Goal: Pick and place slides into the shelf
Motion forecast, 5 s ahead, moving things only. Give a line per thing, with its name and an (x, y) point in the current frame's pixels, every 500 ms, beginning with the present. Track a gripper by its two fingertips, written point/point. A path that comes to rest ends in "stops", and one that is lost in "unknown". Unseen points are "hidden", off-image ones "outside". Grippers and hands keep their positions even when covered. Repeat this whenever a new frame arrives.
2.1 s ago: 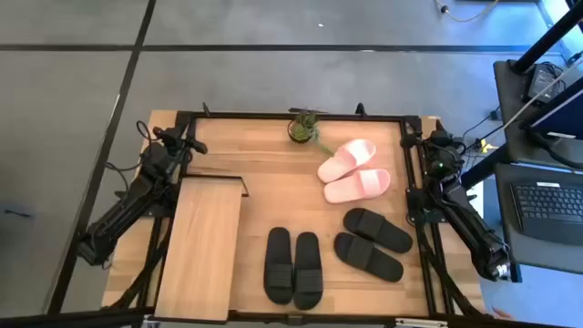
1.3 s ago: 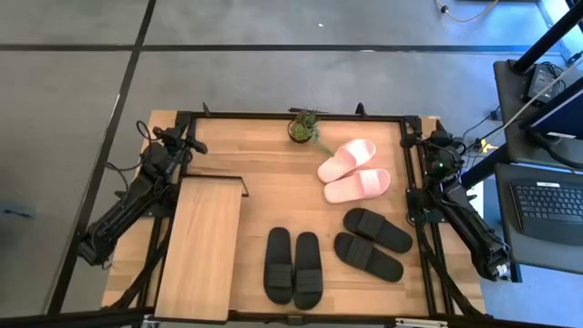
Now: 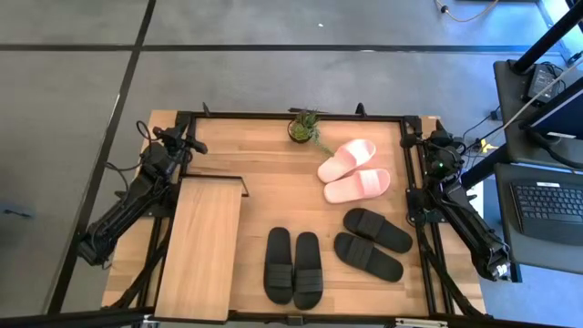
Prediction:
robot's left gripper: (190, 119)/(196, 121) (190, 119)/(196, 121) (190, 119)/(196, 121) (190, 119)/(196, 121) (190, 119)/(196, 121) (190, 119)/(196, 121) (190, 119)/(196, 121) (190, 119)/(196, 120) (179, 106)/(184, 110) (204, 107)/(206, 114) (232, 123)/(231, 131)
robot's right gripper: (420, 119)/(437, 120) (420, 119)/(437, 120) (420, 119)/(437, 120) (420, 119)/(437, 120) (420, 119)/(437, 120) (408, 119)/(421, 120) (407, 119)/(417, 120) stops

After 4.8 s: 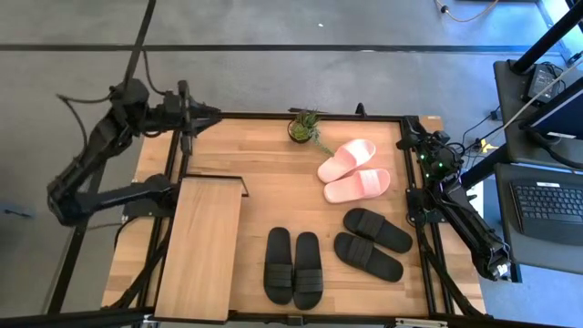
robot's left gripper: (222, 113)/(222, 120) (252, 153)/(250, 161) (277, 193)/(274, 200) (278, 212)/(275, 224) (274, 218)/(276, 230) (275, 223)/(276, 235) (283, 244)/(283, 254) (283, 250)/(282, 260) (282, 265)/(281, 274) (283, 266)/(281, 276) (281, 272)/(279, 280)
robot's right gripper: (405, 120)/(416, 121) (405, 121)/(415, 122) (402, 122)/(412, 123) (397, 125)/(406, 124) (394, 127)/(404, 126) (393, 128)/(401, 127) (391, 129)/(398, 128) stops

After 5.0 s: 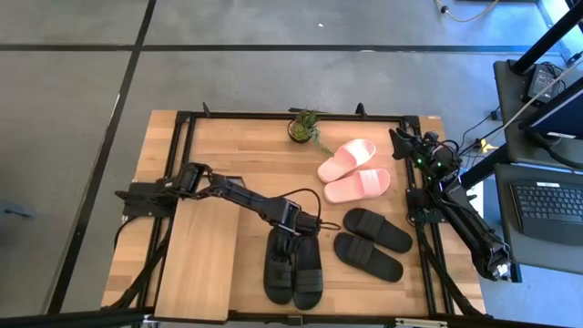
black slide sandal: (278, 265) (280, 265) (293, 245) (307, 225) (312, 206) (283, 192) (253, 179) (240, 202) (227, 226) (211, 244) (199, 254)
robot's left gripper: (281, 272)/(279, 280) (283, 274)/(282, 277) (281, 274)/(281, 274) (286, 260)/(286, 260) (317, 216)/(317, 216) (251, 195)/(251, 195) (247, 198)/(247, 198) (245, 203)/(245, 204) (218, 239)/(218, 239) (197, 256)/(197, 256) (185, 265)/(185, 265)

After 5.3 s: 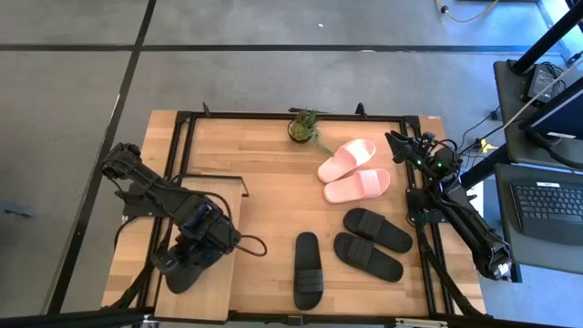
black slide sandal: (197, 256) (203, 249) (209, 241) stops
robot's left gripper: (183, 265)/(183, 266) (196, 254)/(194, 256) (202, 248)/(199, 252) (209, 237)/(203, 247) (226, 211)/(227, 222) (223, 241)/(228, 251) (210, 282)/(217, 291) (214, 300)/(220, 311) (207, 287)/(215, 297) (207, 288)/(216, 296) (196, 278)/(205, 286)

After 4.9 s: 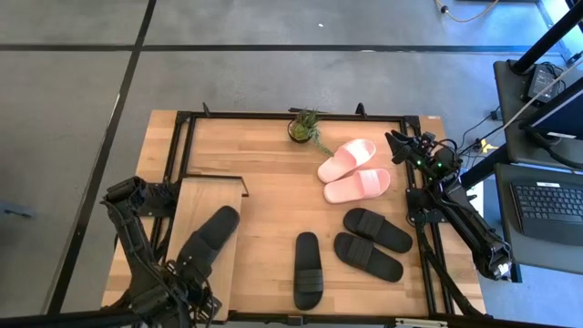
black slide sandal: (207, 243) (209, 239) (210, 233) (211, 226) (213, 220) (215, 214) stops
robot's left gripper: (197, 282)/(207, 289) (201, 271)/(210, 278) (200, 267)/(209, 275) (190, 250)/(201, 256) (190, 236)/(200, 241) (196, 222)/(207, 226) (195, 211)/(205, 216) (205, 184)/(211, 189) (205, 166)/(210, 171) stops
robot's right gripper: (386, 133)/(391, 131) (386, 134)/(391, 131) (385, 134)/(391, 131) (386, 134)/(391, 131) (386, 134)/(391, 131) (386, 134)/(391, 131) (390, 139)/(393, 128) (399, 143)/(404, 125) (387, 132)/(390, 111) (332, 157)/(331, 136) (284, 201)/(277, 182)

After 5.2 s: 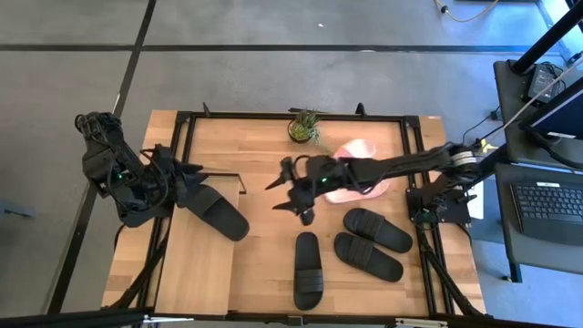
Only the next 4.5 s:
robot's right gripper: (271, 210)/(263, 192) (258, 233)/(248, 221) (251, 237)/(243, 228) (247, 237)/(241, 231) (247, 236)/(241, 230) (244, 234)/(239, 228) (240, 228)/(238, 224) (238, 221)/(237, 219) (240, 228)/(239, 227) (238, 216)/(236, 215)

